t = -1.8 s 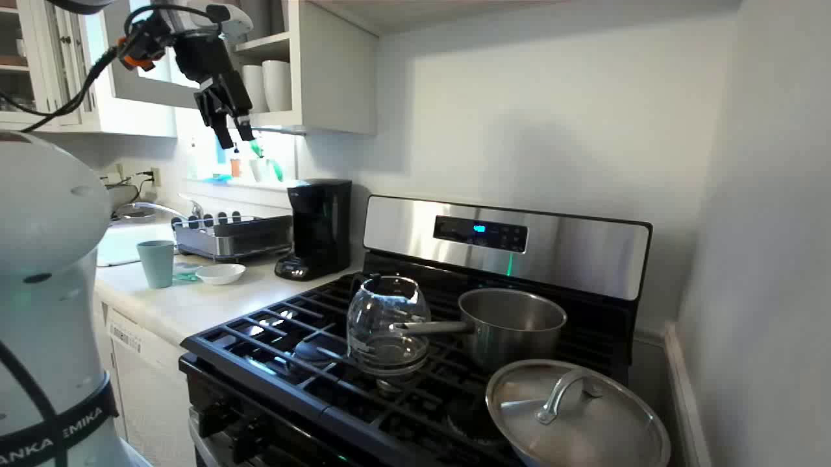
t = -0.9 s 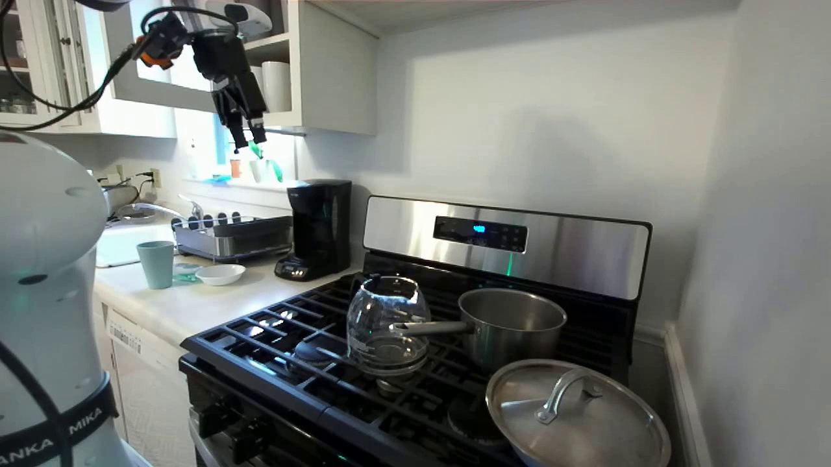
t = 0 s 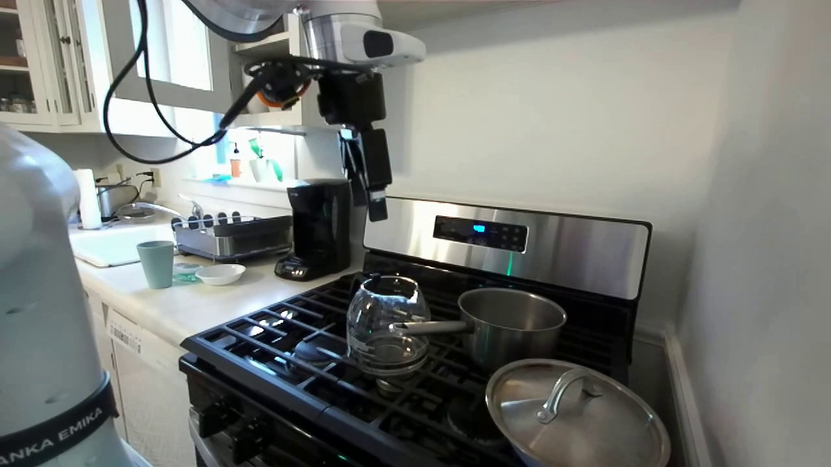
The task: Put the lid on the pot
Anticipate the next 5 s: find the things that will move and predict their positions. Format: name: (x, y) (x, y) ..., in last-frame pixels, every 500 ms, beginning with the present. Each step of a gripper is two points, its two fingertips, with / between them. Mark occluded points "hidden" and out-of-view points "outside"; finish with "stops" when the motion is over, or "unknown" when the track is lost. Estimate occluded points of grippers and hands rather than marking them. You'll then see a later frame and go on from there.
steel pot lid: (578, 415) (578, 415) (578, 415) (578, 415) (578, 415) (578, 415) (578, 415) (578, 415) (578, 415) (580, 407) (584, 369)
gripper: (380, 218)/(363, 206) (427, 231)/(410, 218) (435, 239)/(414, 225) (500, 272)/(463, 254) (556, 326)/(505, 301) (566, 369)/(514, 335) (590, 390)/(535, 352) (590, 402)/(549, 371) (580, 397)/(569, 388) (578, 390)/(569, 383) (589, 353)/(580, 347)

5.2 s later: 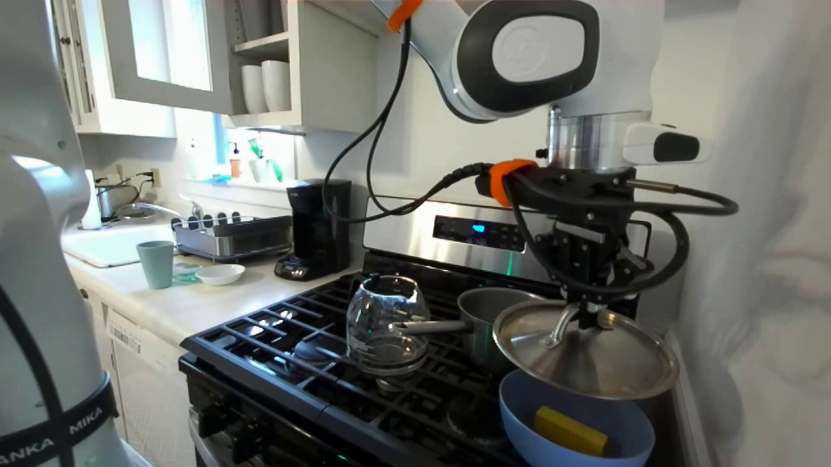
steel pot lid: (586, 349) (554, 275) (505, 250) (496, 253) (496, 267) (505, 281) (514, 294) (513, 300) stops
gripper: (588, 329)/(578, 323) (556, 251)/(547, 249) (504, 235)/(497, 233) (501, 236)/(493, 235) (500, 253)/(493, 252) (513, 270)/(506, 269) (518, 281)/(511, 280) (519, 289)/(512, 287) (517, 290)/(511, 288) (517, 295)/(511, 293) (524, 298)/(503, 292)

